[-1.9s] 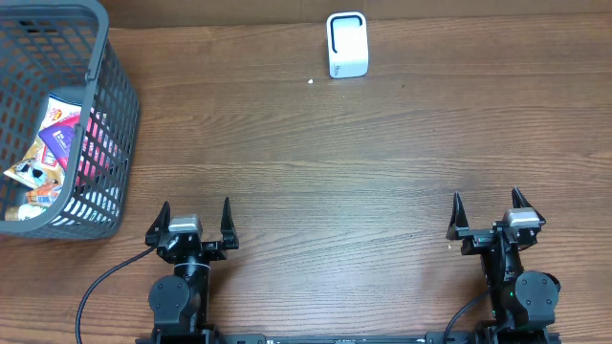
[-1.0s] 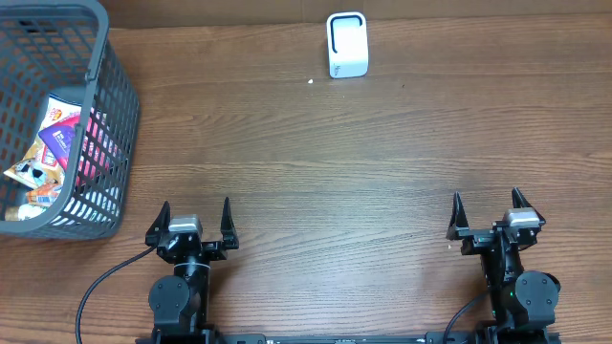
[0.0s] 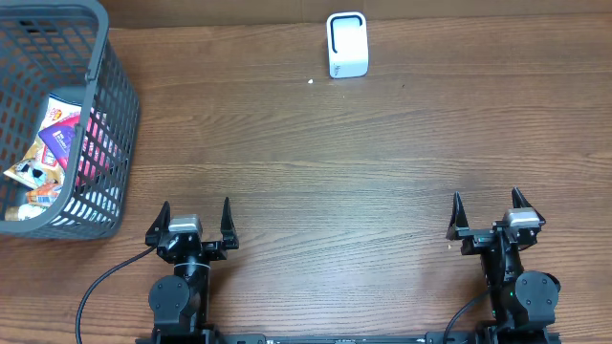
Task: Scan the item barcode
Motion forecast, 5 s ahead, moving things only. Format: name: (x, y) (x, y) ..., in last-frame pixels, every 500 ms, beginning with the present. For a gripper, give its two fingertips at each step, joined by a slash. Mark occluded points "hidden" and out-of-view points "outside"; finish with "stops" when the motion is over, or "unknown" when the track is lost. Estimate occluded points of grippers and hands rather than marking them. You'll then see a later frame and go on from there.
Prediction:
robot's left gripper: (172, 204)/(222, 200) (172, 204)/(222, 200) (192, 184)/(245, 199) (161, 185)/(225, 197) (141, 147)/(203, 143) (27, 124)/(83, 87) outside outside/(10, 107) (20, 155)/(55, 117) (39, 164)/(73, 131) (71, 157)/(83, 146)

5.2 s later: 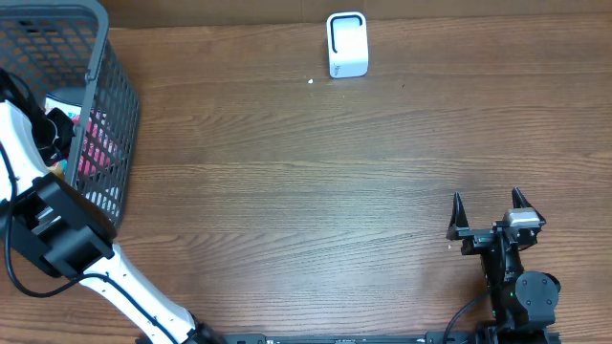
purple and red packet: (76, 143) (78, 142) (76, 143) (96, 122) (96, 113) (96, 113) (96, 113) (97, 114) (75, 88) (41, 47) (56, 29)
robot's left gripper: (76, 151)/(77, 150) (52, 136)/(52, 136) outside outside (6, 119)/(41, 86) (56, 115)/(90, 91) (67, 117)/(104, 98) (85, 128)/(106, 118) (83, 112)/(84, 111) (24, 57)/(25, 56) (47, 32)/(48, 30)

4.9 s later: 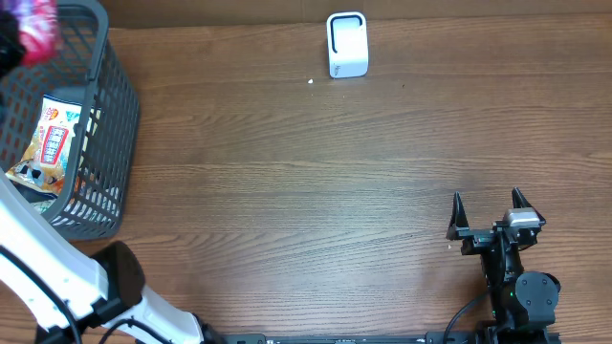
purple and red packet: (27, 27) (174, 38) (236, 88) (251, 151) (282, 168) (289, 160) hidden (282, 172) (287, 172) (296, 173) (299, 167)
robot's left gripper: (15, 30)/(17, 29) (170, 51)/(172, 50) (218, 103)/(220, 102) (246, 141)/(248, 141) (270, 158)/(284, 157) (280, 148)/(282, 148) (228, 134)/(230, 134) (255, 154)/(268, 154) (279, 159)/(309, 158) (284, 143)/(288, 142) (292, 174)/(293, 174)

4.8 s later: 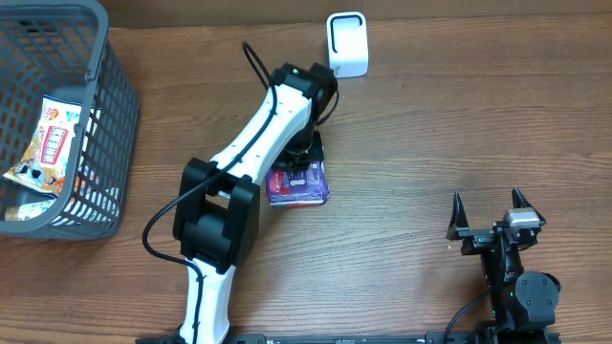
purple and red packet: (297, 174) (303, 157) (301, 151) (296, 153) stops
robot's left gripper: (290, 174)/(291, 174) (300, 156)/(303, 156) (282, 144)/(282, 144) (252, 82)/(273, 77) (144, 83)/(212, 64) (68, 166)/(142, 135) (9, 211)/(74, 158) outside/(32, 165) (0, 185)/(44, 133) outside outside/(1, 135)

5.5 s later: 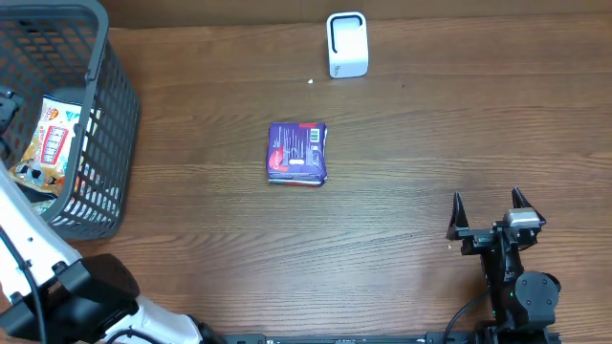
small orange packet: (70, 185) (70, 185) (70, 185) hidden hidden hidden hidden hidden (84, 172) stops
robot's left gripper: outside/(3, 110) (13, 171)/(39, 136) (46, 187)/(69, 159) (61, 182)/(81, 159) (64, 193)/(87, 168) (69, 195)/(91, 171) (80, 188)/(83, 185) (79, 185)/(79, 185) (61, 192)/(86, 166) (80, 192)/(90, 182) (69, 197)/(96, 170)

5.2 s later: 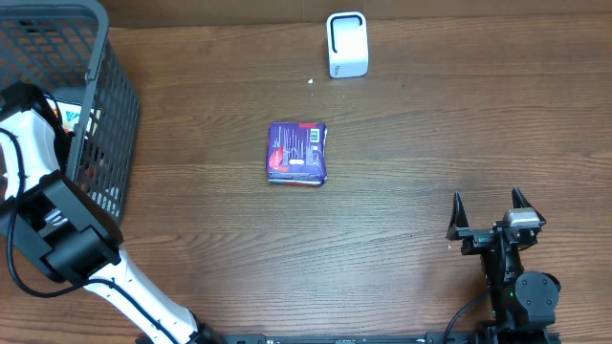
small orange packet: (84, 172) hidden (78, 161) (34, 93) (143, 13) (304, 64) (366, 106) (365, 141) (362, 146) (359, 150) (358, 153)
robot's left gripper: (72, 190)/(95, 167) (90, 177)/(90, 177) (74, 162)/(75, 162) (26, 99)/(26, 99) (141, 31)/(141, 30) (298, 74)/(298, 74) (358, 115)/(358, 115) (349, 141)/(364, 139) (329, 101)/(353, 97) (223, 63)/(279, 45) (140, 73)/(211, 58)

